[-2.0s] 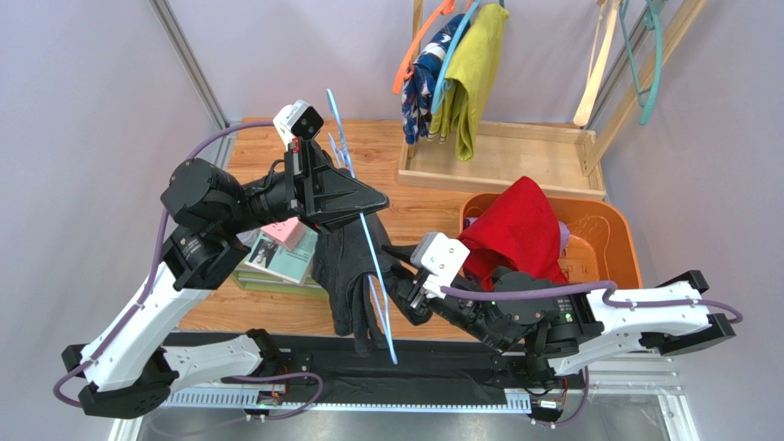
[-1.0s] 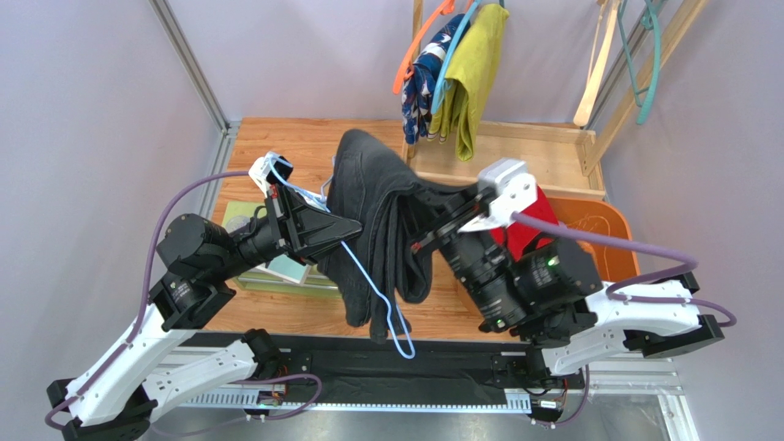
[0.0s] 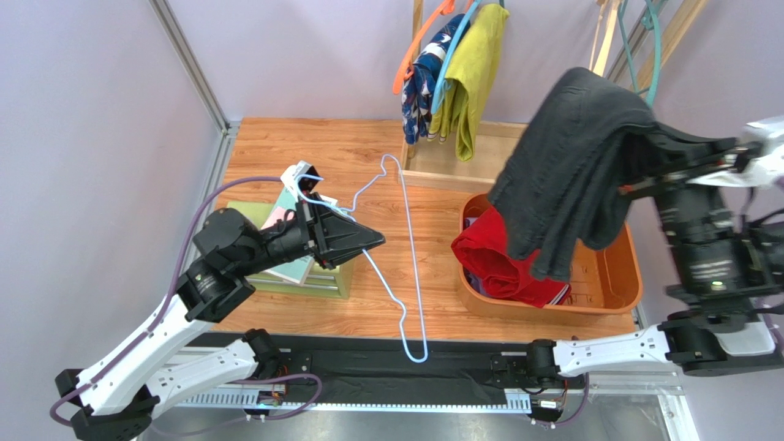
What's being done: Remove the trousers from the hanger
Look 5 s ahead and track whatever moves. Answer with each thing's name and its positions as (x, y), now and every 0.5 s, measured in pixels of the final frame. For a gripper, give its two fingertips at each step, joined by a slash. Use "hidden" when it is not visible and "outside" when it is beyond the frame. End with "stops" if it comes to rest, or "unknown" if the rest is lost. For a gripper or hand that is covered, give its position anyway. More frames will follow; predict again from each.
dark grey trousers: (576, 167) (593, 225) (528, 242) (522, 247) stops
light blue wire hanger: (380, 247) (388, 247) (385, 247) (361, 252) (363, 251) (376, 248) (378, 231) (374, 223) (367, 224) (370, 214) (425, 192)
robot's left gripper: (384, 235)/(384, 235) (397, 231)/(397, 231) (391, 233)/(391, 233) (369, 239)/(369, 239) (368, 238)/(368, 238) (385, 238)/(385, 238) (392, 219)/(392, 219) (386, 212)/(386, 212) (392, 212)/(392, 212) (382, 214)/(387, 203) (339, 221)/(332, 222)
robot's right gripper: (620, 113)/(621, 112) (608, 192)/(609, 192) (516, 231)/(517, 231) (507, 216)/(509, 216) (491, 242)/(526, 239) (456, 274)/(487, 254) (408, 305)/(419, 273) (396, 294)/(412, 272) (386, 287)/(386, 286) (399, 287)/(399, 287) (445, 278)/(445, 278)

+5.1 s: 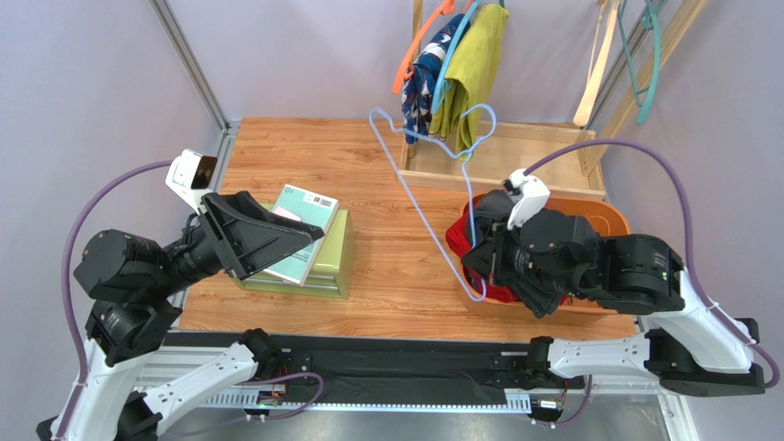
light blue wire hanger: (441, 186) (443, 172) (497, 151) (542, 104) (543, 68) (543, 43) (543, 37) (539, 41) (536, 45) (542, 44) (547, 44)
robot's left gripper: (324, 227)/(315, 231) (326, 234)/(321, 236) (326, 235)/(322, 236) (340, 233)/(337, 232) (322, 250)/(316, 251) (320, 253)/(315, 253) (323, 252)/(319, 251) (332, 249)/(330, 247) stops
robot's right gripper: (464, 258)/(464, 258) (466, 234)/(466, 234) (526, 223)/(526, 223) (530, 184)/(530, 184) (538, 130)/(539, 130) (541, 86)/(542, 86) (540, 91)/(540, 91) (538, 88)/(538, 88) (527, 90)/(527, 90) (532, 81)/(533, 81) (537, 100)/(558, 113)

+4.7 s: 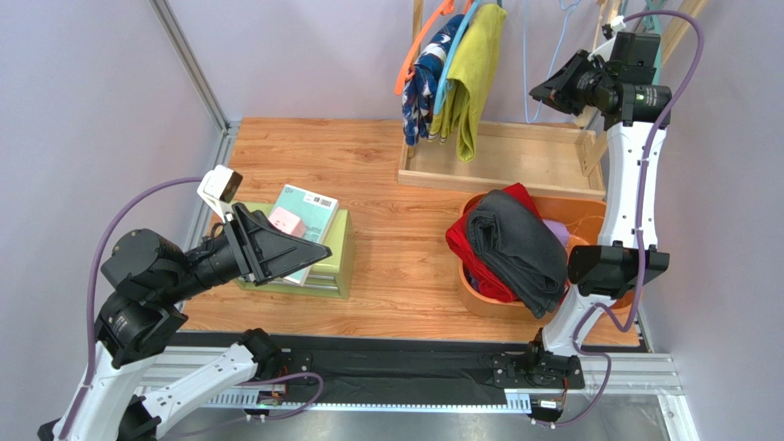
light blue wire hanger: (545, 44) (548, 44) (559, 44) (564, 44) (561, 44) (563, 44) (554, 44) (549, 44) (560, 44) (563, 51) (564, 51)
yellow-green trousers: (469, 81) (469, 81) (469, 81) (469, 81) (467, 84) (463, 91) (466, 95) (472, 109) (465, 140) (407, 248) (374, 288)
blue plastic hanger: (458, 44) (458, 44) (458, 44) (458, 44) (454, 43) (450, 40) (455, 33) (470, 45) (466, 94) (413, 220) (376, 253)
robot's left gripper: (332, 248)/(328, 246) (331, 255)/(327, 253) (350, 249)/(349, 245) (338, 253)/(335, 252) (326, 256)/(323, 255) (309, 259)/(305, 260) (316, 255)/(313, 256) (326, 250)/(324, 249) (335, 229)/(331, 228) (318, 198)/(304, 201) (351, 199)/(345, 195)
robot's right gripper: (533, 93)/(536, 95) (541, 104)/(566, 118) (515, 98)/(546, 109) (446, 66)/(462, 72) (442, 47)/(444, 47) (437, 39)/(438, 40) (448, 17)/(449, 18) (460, 31)/(461, 32) (462, 79)/(463, 79) (416, 211)/(415, 210) (372, 254)/(373, 252)

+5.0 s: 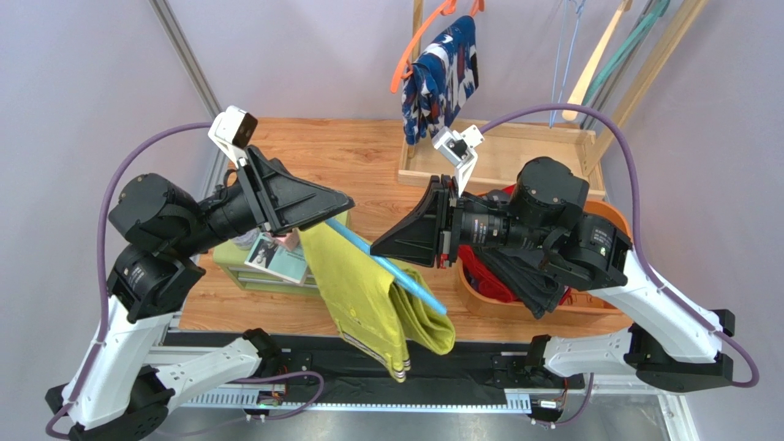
yellow-green trousers: (371, 292) (374, 340) (374, 341) (374, 341) (374, 341) (377, 331) (389, 326) (392, 308) (393, 269) (397, 246) (395, 235)
blue plastic hanger: (372, 255) (374, 388) (374, 390) (374, 390) (374, 390) (381, 391) (410, 369) (423, 313) (433, 262) (443, 246) (442, 235)
robot's left gripper: (352, 200)/(347, 195) (336, 214)/(330, 212) (343, 221)/(341, 217) (281, 234)/(275, 234) (262, 263)/(254, 265) (258, 270)/(249, 273) (267, 257)/(258, 258) (294, 228)/(285, 228) (318, 218)/(313, 211) (385, 194)/(385, 179) (389, 193)/(387, 176)
robot's right gripper: (372, 248)/(372, 246) (393, 224)/(393, 224) (390, 387)/(395, 374) (341, 436)/(343, 430) (347, 435)/(355, 415) (361, 426)/(362, 424) (404, 405)/(404, 404) (380, 298)/(381, 298) (402, 242)/(403, 242) (415, 220)/(415, 220) (416, 211)/(416, 211)

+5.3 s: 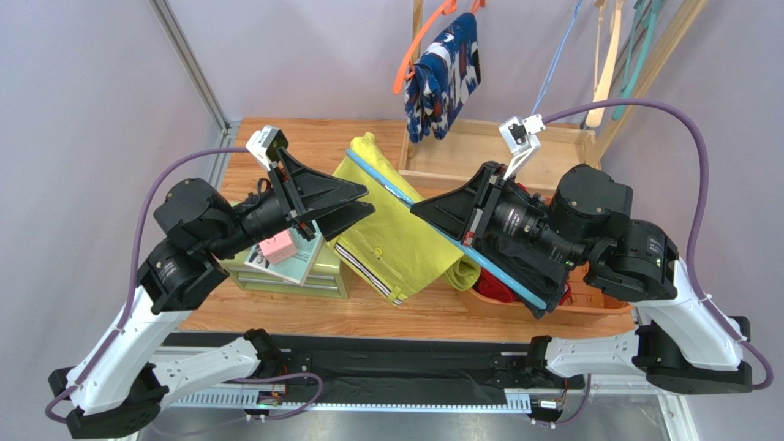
yellow-green trousers: (394, 228) (382, 228) (360, 224) (343, 228) (323, 220) (333, 216) (335, 212) (352, 219) (373, 234) (399, 191) (443, 149)
blue plastic hanger: (441, 228) (431, 228) (399, 237) (375, 246) (358, 240) (369, 238) (373, 230) (370, 239) (357, 252) (369, 247) (374, 248)
robot's left gripper: (374, 204)/(370, 187) (408, 196)/(410, 181) (405, 190)/(405, 190) (374, 183)/(374, 183) (352, 161)/(352, 161) (365, 159)/(365, 159) (368, 153)/(368, 153) (360, 173)/(360, 173) (345, 206)/(345, 206) (345, 220)/(343, 218) (351, 227)/(351, 225)
robot's right gripper: (416, 206)/(417, 205) (405, 204)/(405, 204) (395, 223)/(399, 219) (457, 264)/(473, 218) (419, 297)/(427, 241) (375, 286)/(387, 231) (368, 239)/(377, 224) (398, 217)/(399, 216) (418, 166)/(419, 165) (458, 113)/(459, 112) (513, 62)/(514, 61)

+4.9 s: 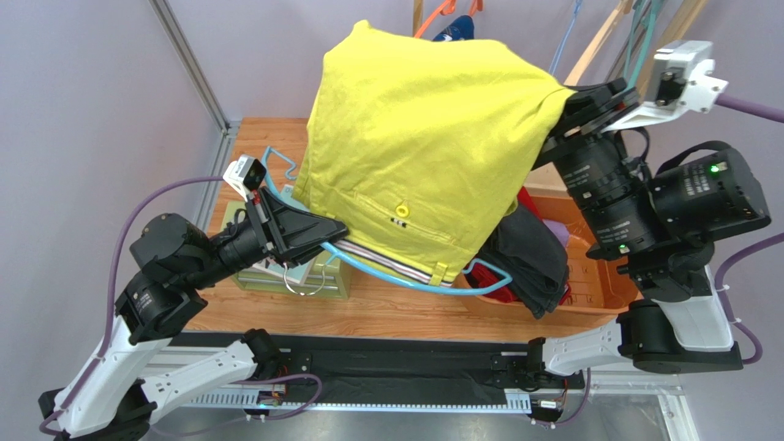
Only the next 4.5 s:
yellow-green trousers: (423, 149) (605, 141) (615, 185) (571, 241) (541, 256) (552, 252) (548, 257) stops
blue plastic hanger: (380, 243) (324, 294) (333, 280) (335, 280) (320, 286) (312, 290) (328, 284) (346, 273) (349, 255) (304, 239)
robot's left gripper: (350, 226)/(349, 224) (353, 254)/(353, 254) (360, 240)/(360, 240) (370, 239)/(370, 239) (337, 248)/(337, 248) (341, 245)/(341, 245) (351, 241)/(351, 241) (366, 234)/(366, 234) (368, 204)/(368, 204) (305, 182)/(305, 182)
robot's right gripper: (499, 71)/(500, 71) (646, 22)/(647, 22) (687, 112)/(688, 112) (643, 176)/(644, 176) (497, 184)/(498, 183) (591, 180)/(592, 180) (527, 223)/(566, 234) (529, 213)/(567, 217) (430, 254)/(448, 230) (381, 330)/(396, 292)

